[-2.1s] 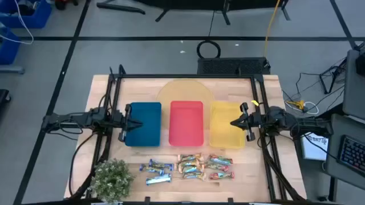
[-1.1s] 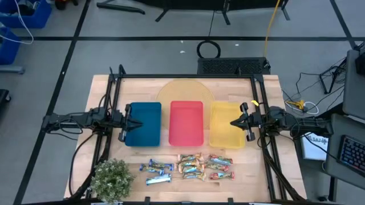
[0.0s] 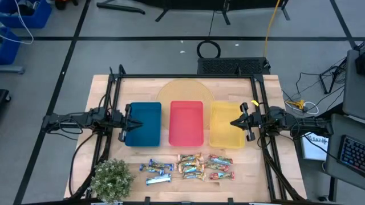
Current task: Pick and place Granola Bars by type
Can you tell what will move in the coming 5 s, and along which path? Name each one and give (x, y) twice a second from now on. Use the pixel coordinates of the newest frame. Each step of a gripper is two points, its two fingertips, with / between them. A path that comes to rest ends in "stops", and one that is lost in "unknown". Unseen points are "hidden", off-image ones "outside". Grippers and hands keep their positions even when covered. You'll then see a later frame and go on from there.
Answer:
blue granola bar: (152, 170) (152, 170) (152, 170) (152, 170) (152, 170) (152, 170) (152, 170) (152, 170) (151, 170) (150, 170) (145, 175)
robot's left gripper: (143, 123)/(143, 125) (143, 123)/(143, 125) (143, 123)/(143, 125) (143, 123)/(143, 124) (143, 122)/(143, 124) (157, 136)/(156, 137) (162, 157)/(162, 160) (170, 165)/(168, 176) (167, 160)/(166, 170) (167, 162)/(166, 166) (164, 160)/(163, 163)

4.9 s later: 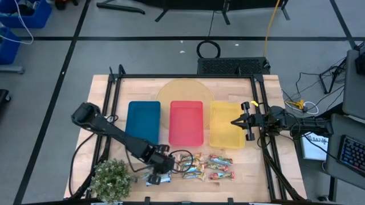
robot's left gripper: (167, 168)/(166, 170) (152, 134)/(151, 136) (150, 132)/(150, 134) (155, 123)/(154, 132) (155, 134)/(154, 138) (138, 131)/(138, 131) (140, 126)/(140, 126) (140, 124)/(140, 124) (140, 123)/(140, 124) (140, 127)/(140, 128) (140, 127)/(140, 128)
robot's right gripper: (230, 123)/(230, 123) (230, 123)/(230, 123) (230, 123)/(230, 123) (230, 123)/(230, 123) (230, 123)/(230, 123) (231, 122)/(231, 122) (228, 116)/(228, 116) (215, 144)/(215, 144) (213, 178)/(213, 177) (221, 186)/(219, 177) (225, 179)/(223, 173)

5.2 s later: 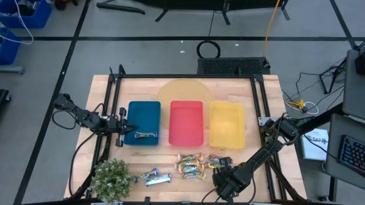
robot's left gripper: (140, 127)/(140, 128) (140, 128)/(140, 128) (140, 128)/(140, 128) (140, 128)/(140, 129) (140, 128)/(140, 129) (140, 128)/(140, 128) (140, 129)/(140, 129) (139, 120)/(139, 120) (159, 133)/(159, 133) (173, 161)/(174, 169) (163, 175)/(163, 185)
robot's right gripper: (225, 178)/(225, 173) (218, 180)/(218, 179) (224, 131)/(224, 130) (225, 129)/(225, 128) (225, 135)/(225, 131) (220, 129)/(220, 125) (222, 120)/(222, 120) (225, 120)/(225, 120) stops

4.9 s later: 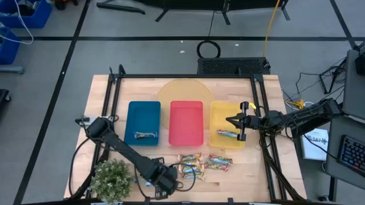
blue and white granola bar: (159, 179) (159, 179) hidden hidden hidden hidden (145, 130) stops
robot's left gripper: (163, 175)/(164, 185) (163, 174)/(164, 184) (163, 178)/(163, 180) (159, 164)/(158, 167) (147, 128)/(146, 130) (150, 124)/(150, 126) (148, 127)/(148, 129) (148, 127)/(148, 130) (161, 128)/(161, 129) (160, 132)/(160, 132) (148, 124)/(148, 124)

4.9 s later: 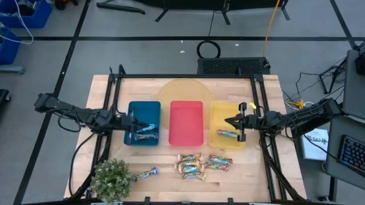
red-ended granola bar: (217, 166) (217, 166) (217, 166) hidden (217, 166) (217, 166) (216, 167) (217, 166) (228, 124) hidden hidden
robot's left gripper: (150, 125)/(150, 125) (147, 121)/(147, 121) (146, 113)/(146, 115) stops
robot's right gripper: (225, 120)/(225, 120) (222, 121)/(222, 121) (208, 138)/(208, 138) (211, 155)/(211, 155) (214, 175)/(214, 167) (219, 169)/(220, 161) (219, 170)/(219, 166) (216, 170)/(216, 168) (231, 126)/(231, 125) (228, 122)/(228, 121) (228, 126)/(228, 125)

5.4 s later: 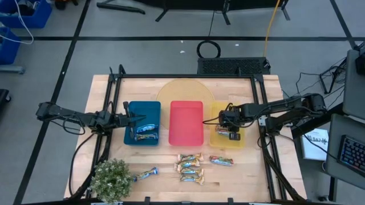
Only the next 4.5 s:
robot's left gripper: (147, 116)/(147, 117) (147, 116)/(147, 117) (147, 116)/(147, 117) (147, 116)/(147, 117) (144, 109)/(145, 111) (153, 113)/(153, 115) (155, 151)/(155, 156) (151, 168)/(152, 181) (149, 165)/(150, 178) (152, 169)/(152, 174)
robot's right gripper: (228, 127)/(228, 124) (236, 124)/(237, 118) (228, 125)/(228, 124) (232, 122)/(232, 122) stops

